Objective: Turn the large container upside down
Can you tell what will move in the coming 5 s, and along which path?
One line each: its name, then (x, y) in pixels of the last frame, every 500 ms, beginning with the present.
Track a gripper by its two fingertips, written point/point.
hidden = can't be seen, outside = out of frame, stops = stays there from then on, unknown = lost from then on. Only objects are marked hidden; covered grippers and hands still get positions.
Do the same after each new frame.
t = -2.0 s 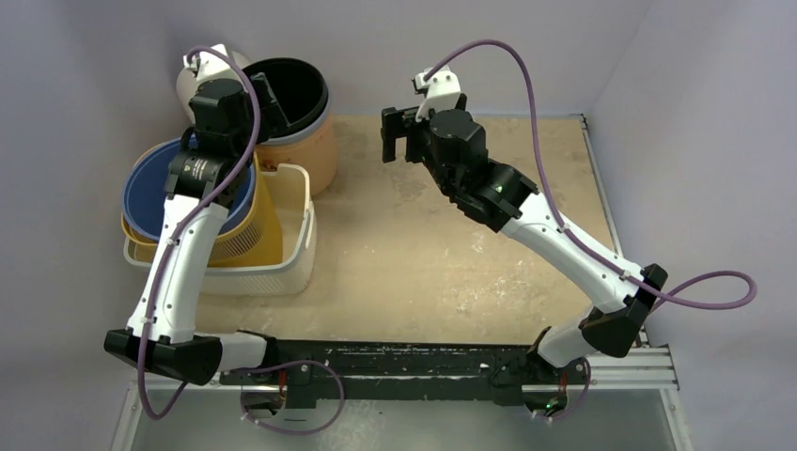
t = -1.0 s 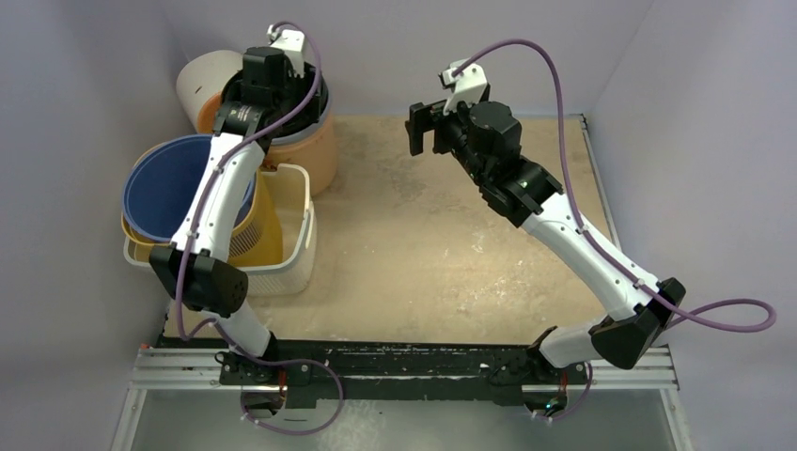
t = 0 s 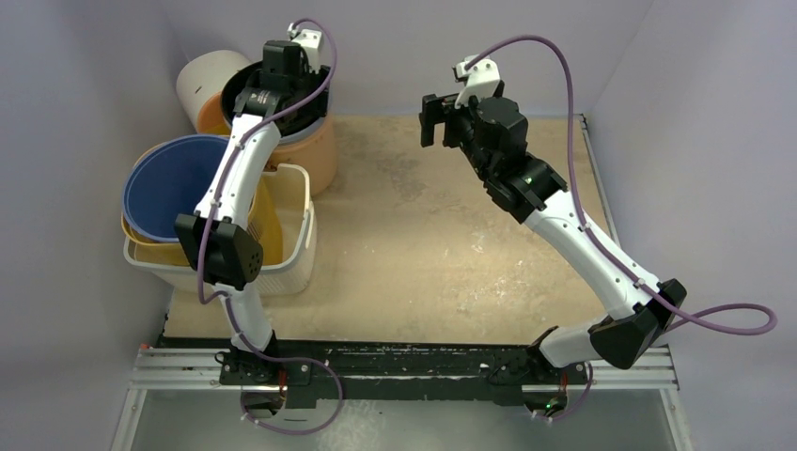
black ribbed bin: (289, 122) (283, 119) (273, 112) (242, 81) (243, 36) (386, 41) (474, 122) (517, 172) (544, 173) (514, 166) (501, 170)
robot's left gripper: (301, 99)/(324, 103) (318, 102)/(319, 102) (310, 87)/(312, 87) (273, 42)/(275, 42) outside outside (458, 76)/(458, 76) (493, 126)/(494, 125) (494, 142)/(494, 141) (452, 159)/(451, 158) (443, 181)/(443, 171)
robot's right gripper: (422, 113)/(465, 103) (425, 115)/(466, 106) (429, 121)/(469, 114) (462, 104)/(508, 104) (510, 79)/(558, 87) (565, 40)/(615, 56) (578, 32)/(629, 48) (589, 31)/(641, 47) (590, 31)/(642, 47) (577, 37)/(628, 50) (560, 49)/(608, 60)

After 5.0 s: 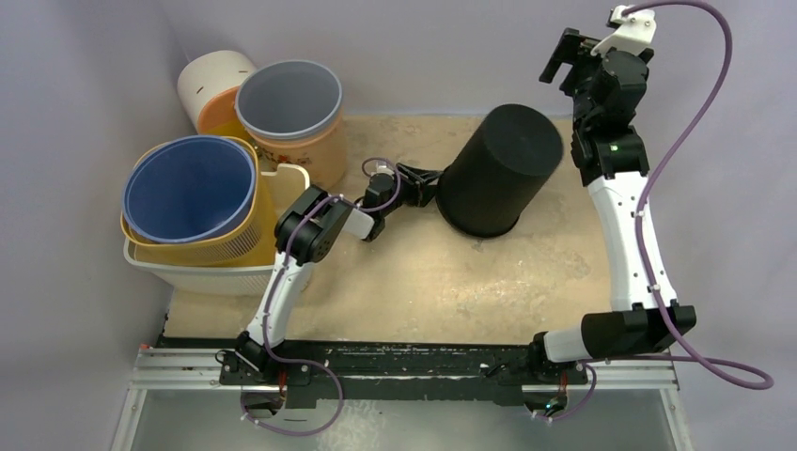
black ribbed bin: (499, 171) (488, 176) (488, 176) (519, 164) (530, 157) (530, 157) (530, 157) (538, 146) (556, 114) (579, 106) (585, 103)
robot's left gripper: (441, 184)/(441, 173) (423, 199)/(435, 190) (415, 210)/(434, 215) (458, 198)/(476, 204) (465, 195)/(485, 201) (381, 129)/(409, 134) (365, 124)/(395, 130) (330, 124)/(364, 128) (317, 125)/(351, 129) stops
robot's right gripper: (558, 51)/(605, 62) (545, 76)/(591, 85) (540, 90)/(585, 99) (550, 55)/(597, 66) (538, 71)/(582, 80) (528, 147)/(569, 160) (489, 174)/(519, 195) (498, 157)/(527, 179) (525, 122)/(554, 140) (567, 113)/(595, 133) (555, 117)/(588, 132)

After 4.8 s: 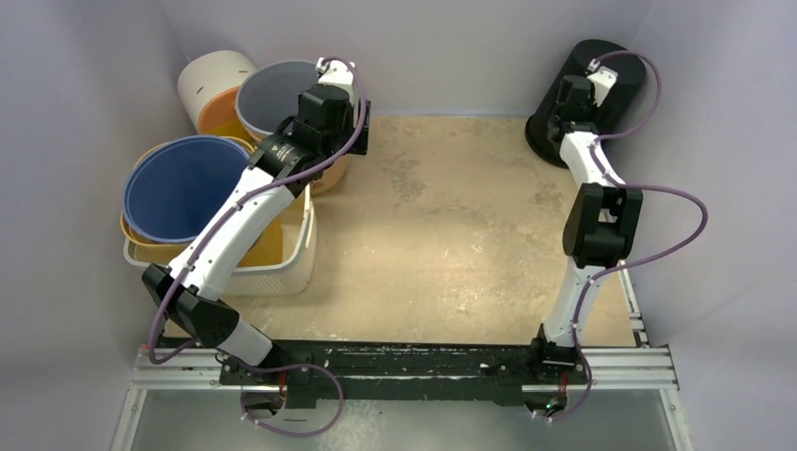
large grey bin: (295, 126) (295, 126) (295, 126) (295, 126) (296, 128) (327, 126) (357, 123) (331, 93) (267, 55) (378, 64) (459, 118)
orange capybara bucket: (296, 138) (296, 138) (296, 138) (296, 138) (300, 141) (337, 139) (368, 139) (369, 131) (380, 118) stops
robot's left gripper: (324, 128)/(359, 132) (298, 111)/(328, 111) (320, 99)/(345, 101) (328, 104)/(343, 105) (332, 110)/(334, 110) (357, 96)/(359, 96) (388, 98)/(390, 97) (381, 82)/(384, 82) (312, 15)/(315, 15) (367, 26)/(369, 25) (424, 80)/(425, 79)
robot's right gripper: (562, 110)/(593, 127) (528, 97)/(567, 109) (515, 114)/(554, 124) (515, 114)/(555, 123) (515, 116)/(555, 125) (514, 122)/(553, 131) (489, 115)/(526, 119) (486, 116)/(523, 120) (492, 102)/(531, 107) (515, 60)/(555, 68) (569, 31)/(612, 43)

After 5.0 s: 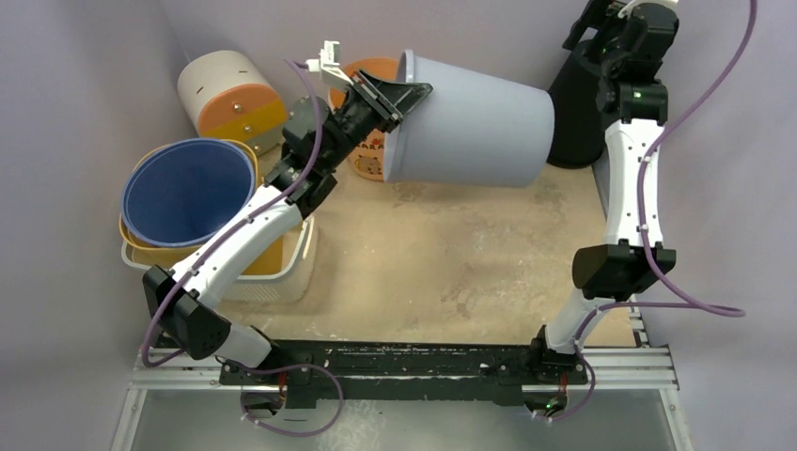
large grey bin: (466, 123) (509, 177) (525, 211) (506, 209) (492, 221) (492, 224) (499, 223) (528, 221) (549, 223) stops
robot's left gripper: (428, 86)/(429, 85) (476, 156)/(476, 155) (470, 192)/(469, 191) (439, 199)/(438, 196) (435, 227)/(440, 214) (386, 219)/(404, 221) (410, 252)/(427, 264) (457, 204)/(477, 214) (477, 197)/(498, 202) (447, 188)/(467, 200) (483, 270)/(497, 285)
robot's right gripper: (575, 25)/(619, 38) (581, 18)/(625, 30) (574, 29)/(618, 39) (575, 30)/(619, 40) (574, 31)/(618, 41) (571, 36)/(614, 46) (568, 30)/(611, 40) (575, 27)/(618, 37) (570, 53)/(610, 65) (521, 97)/(559, 103) (522, 76)/(561, 83)

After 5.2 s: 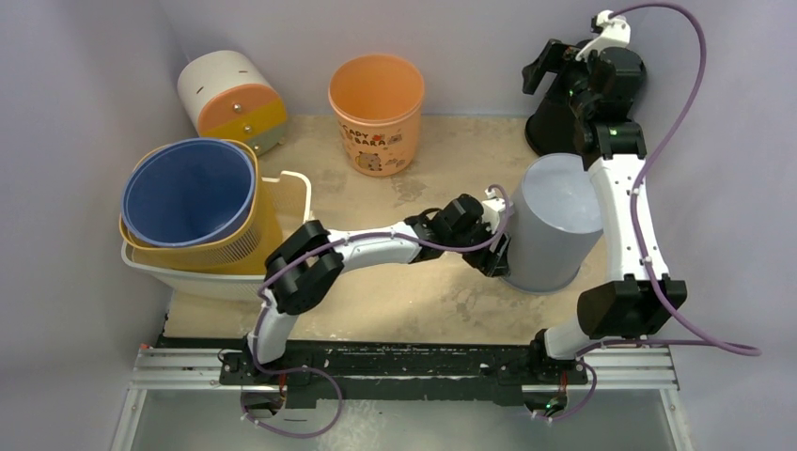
large grey bin: (554, 222) (578, 201) (593, 183) (593, 183) (593, 183) (593, 183) (596, 177) (601, 169) (601, 177) stops
robot's left gripper: (493, 261)/(509, 274) (525, 222)/(545, 230) (494, 184)/(515, 186) (457, 170)/(481, 180) (386, 149)/(411, 155) (391, 154)/(415, 161) (387, 152)/(411, 158) (385, 157)/(410, 164) (383, 159)/(407, 166) (389, 95)/(415, 105) (405, 124)/(425, 134)
robot's right gripper: (526, 69)/(565, 76) (539, 51)/(580, 59) (542, 64)/(582, 72) (508, 145)/(545, 150) (514, 181)/(552, 194) (546, 202)/(583, 222) (566, 174)/(603, 192) (565, 153)/(602, 170) (565, 167)/(603, 188) (505, 144)/(542, 155) (498, 109)/(536, 119)

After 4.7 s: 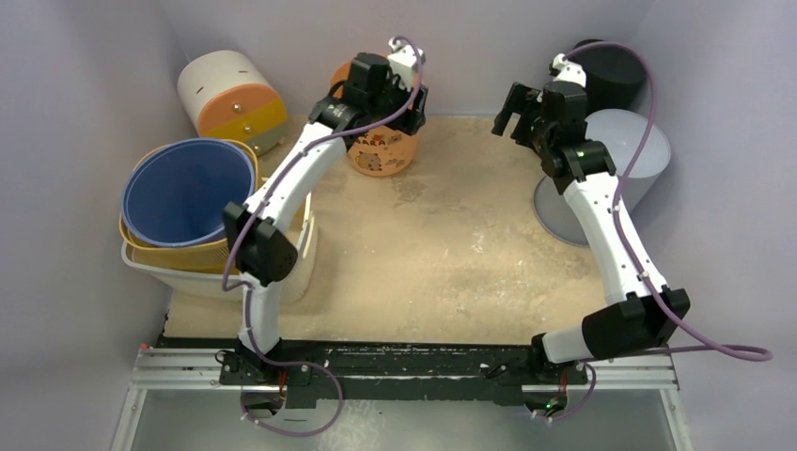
orange capybara bucket: (377, 115) (376, 112) (375, 110) (375, 110) (368, 111) (350, 114) (373, 143) (387, 160) (386, 163) (439, 161) (497, 151)
robot's left gripper: (403, 110)/(424, 121) (407, 117)/(427, 127) (402, 96)/(423, 107) (389, 109)/(411, 119) (389, 111)/(402, 117) (394, 126)/(395, 126) (419, 152)/(420, 152) (425, 161)/(433, 165) (424, 169)/(426, 169) (466, 144)/(467, 144) (477, 119)/(478, 118)
robot's right gripper: (498, 118)/(535, 129) (499, 113)/(539, 122) (494, 114)/(533, 122) (493, 115)/(532, 123) (494, 115)/(532, 123) (499, 115)/(539, 122) (508, 116)/(549, 124) (512, 117)/(553, 125) (517, 118)/(558, 127) (558, 80)/(601, 94) (566, 55)/(612, 69)

